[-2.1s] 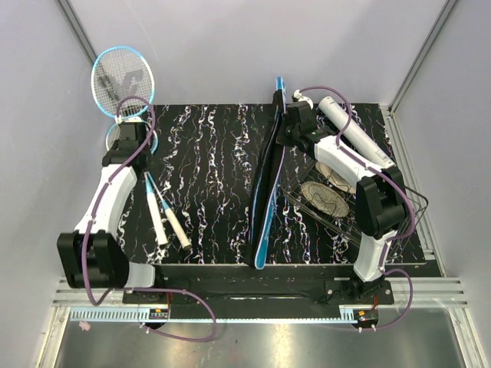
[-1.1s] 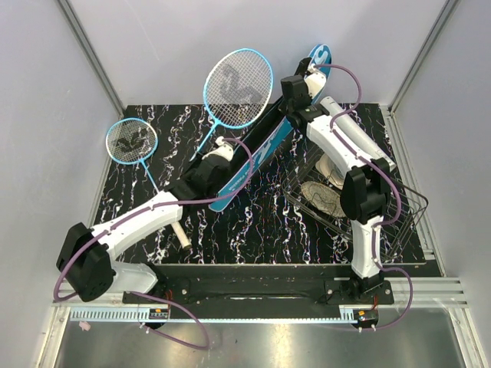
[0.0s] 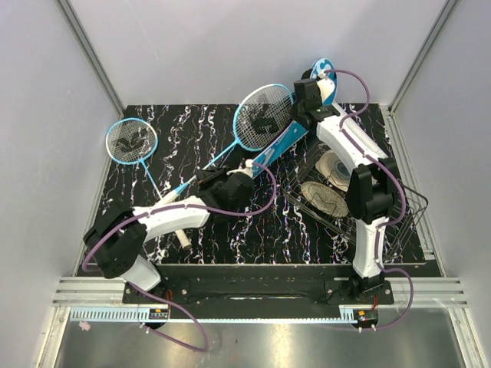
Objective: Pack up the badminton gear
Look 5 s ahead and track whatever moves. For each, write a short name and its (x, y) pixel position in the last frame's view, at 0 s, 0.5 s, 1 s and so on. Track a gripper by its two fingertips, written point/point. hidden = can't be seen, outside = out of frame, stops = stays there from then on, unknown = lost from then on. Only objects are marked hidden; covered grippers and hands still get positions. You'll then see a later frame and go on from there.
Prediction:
blue badminton racket: (238, 142) (246, 150) (251, 154) (251, 149) (249, 149) (250, 163) (250, 173) (250, 173) (252, 172) (255, 170) (253, 165)
blue and black racket bag: (278, 142) (276, 148) (274, 146) (265, 147) (259, 152) (255, 168) (253, 179) (254, 179) (255, 178) (256, 176) (250, 176)
robot's left gripper: (197, 172)/(198, 172) (203, 182)/(203, 182) (219, 175)/(220, 175) (219, 161)/(219, 161) (233, 151)/(233, 151) (237, 163)/(252, 170) (216, 177)/(238, 182) (234, 200)/(252, 204) (235, 207)/(244, 209) (184, 168)/(207, 162) (156, 200)/(171, 186)
robot's right gripper: (294, 112)/(294, 112) (285, 120)/(285, 120) (279, 124)/(279, 124) (267, 123)/(267, 123) (262, 125)/(262, 125) (256, 141)/(256, 141) (255, 144)/(255, 144) (255, 144)/(255, 144) (255, 144)/(255, 144) (260, 142)/(260, 142) (260, 137)/(260, 137)

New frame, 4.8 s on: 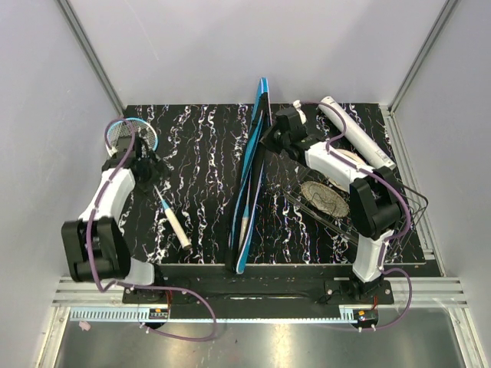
blue badminton racket: (145, 169) (145, 169) (145, 169) (157, 153) (176, 135) (204, 154) (216, 153) (218, 159) (219, 164) (227, 169) (229, 175)
blue and black racket bag: (250, 176) (251, 175) (251, 175) (249, 171) (247, 168) (253, 163) (255, 163) (258, 164) (260, 165) (259, 166) (254, 168)
robot's left gripper: (153, 193)/(170, 177) (156, 200)/(168, 188) (154, 191)/(160, 185) (159, 188)/(159, 188) (178, 168)/(178, 168) (194, 182)/(194, 182) (201, 184)/(201, 184) (203, 190)/(203, 191) (203, 195)/(203, 195) (208, 198)/(208, 198) (215, 203)/(215, 203)
robot's right gripper: (259, 139)/(259, 139) (261, 138)/(261, 138) (262, 138)/(262, 138) (260, 136)/(260, 136) (253, 132)/(253, 132) (261, 127)/(261, 127) (263, 126)/(263, 126) (264, 128)/(264, 128) (265, 130)/(265, 130) (266, 131)/(266, 131) (262, 133)/(262, 133)

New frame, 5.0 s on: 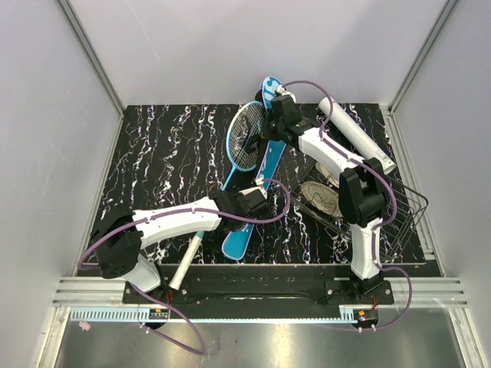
blue badminton racket: (229, 176) (226, 180) (229, 180) (229, 180) (228, 181) (234, 181) (242, 177) (241, 180) (246, 168) (250, 162) (253, 170)
blue and black racket bag: (253, 169) (253, 169) (252, 166) (250, 166) (251, 167) (255, 165) (255, 166) (251, 168) (246, 172) (244, 173) (247, 183)
robot's left gripper: (216, 204)/(216, 204) (219, 209)/(219, 209) (213, 193)/(224, 204) (207, 212)/(219, 216) (213, 218)/(214, 218) (222, 213)/(222, 213) (231, 215)/(232, 215) (232, 207)/(233, 207) (240, 189)/(241, 189) (248, 174)/(249, 174) (234, 166)/(255, 170)
robot's right gripper: (261, 133)/(261, 133) (259, 134)/(259, 134) (265, 128)/(265, 128) (264, 127)/(264, 127) (265, 127)/(265, 127) (270, 129)/(270, 129) (269, 132)/(269, 132) (262, 129)/(262, 129) (261, 139)/(261, 139) (259, 136)/(259, 136) (261, 147)/(261, 147)

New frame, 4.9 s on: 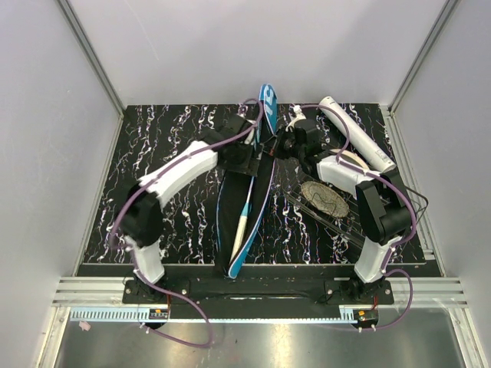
robot's left gripper: (236, 169)/(256, 173) (220, 166)/(243, 169) (247, 177)/(266, 183) (251, 177)/(271, 189) (252, 177)/(263, 183) (249, 182)/(251, 183) (250, 186)/(251, 186) stops
robot's right gripper: (261, 148)/(261, 148) (260, 148)/(260, 148) (262, 145)/(262, 145) (261, 144)/(261, 144) (256, 147)/(257, 147) (255, 137)/(266, 143) (255, 108)/(261, 111) (252, 118)/(256, 119) (257, 120)/(263, 122) (260, 116)/(266, 119) (265, 116)/(271, 121)

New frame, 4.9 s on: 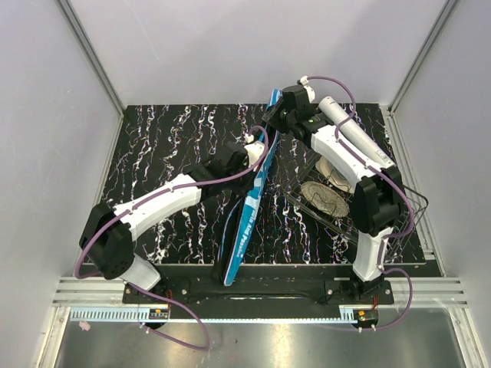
blue badminton racket: hidden hidden hidden (247, 179) (236, 177) (227, 186) (226, 189) stops
blue and black racket bag: (248, 189) (249, 189) (249, 189) (245, 188) (235, 187) (229, 198) (228, 201) stops
robot's left gripper: (252, 185)/(253, 186) (253, 186)/(254, 187) (254, 186)/(255, 186) (228, 165)/(246, 169) (209, 114)/(228, 103) (213, 96)/(226, 91) (206, 108)/(224, 101) (216, 105)/(216, 104) stops
robot's right gripper: (265, 117)/(270, 121) (272, 117)/(276, 122) (276, 121)/(277, 121) (262, 119)/(262, 119) (237, 116)/(237, 116) (220, 127)/(220, 127) (221, 128)/(221, 128) (219, 130)/(219, 130) (217, 121)/(221, 123) (218, 125)/(222, 127) (217, 131)/(221, 133)

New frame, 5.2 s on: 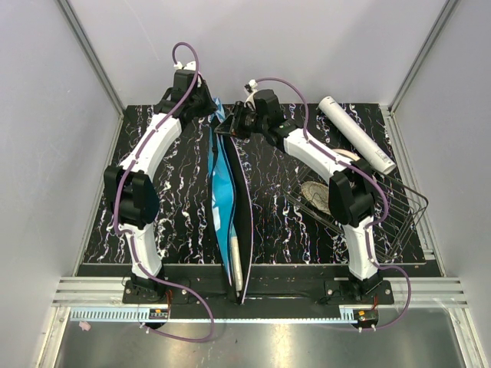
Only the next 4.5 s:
blue and black racket bag: (229, 202) (229, 202) (229, 202) (230, 203) (232, 205) (232, 205) (230, 203) (224, 193) (212, 175) (209, 168)
robot's left gripper: (215, 106)/(215, 106) (215, 106)/(215, 106) (212, 106)/(212, 106) (207, 109)/(207, 109) (209, 110)/(209, 110) (211, 110)/(211, 110) (209, 110)/(209, 110) (187, 105)/(187, 105) (149, 99)/(149, 99) (143, 99)/(143, 99)
robot's right gripper: (216, 130)/(219, 132) (218, 128)/(220, 129) (220, 129)/(220, 129) (220, 133)/(220, 133) (222, 134)/(222, 134) (223, 134)/(224, 134) (222, 134)/(222, 134) (221, 158)/(221, 158) (248, 198)/(248, 198) (275, 238)/(275, 238)

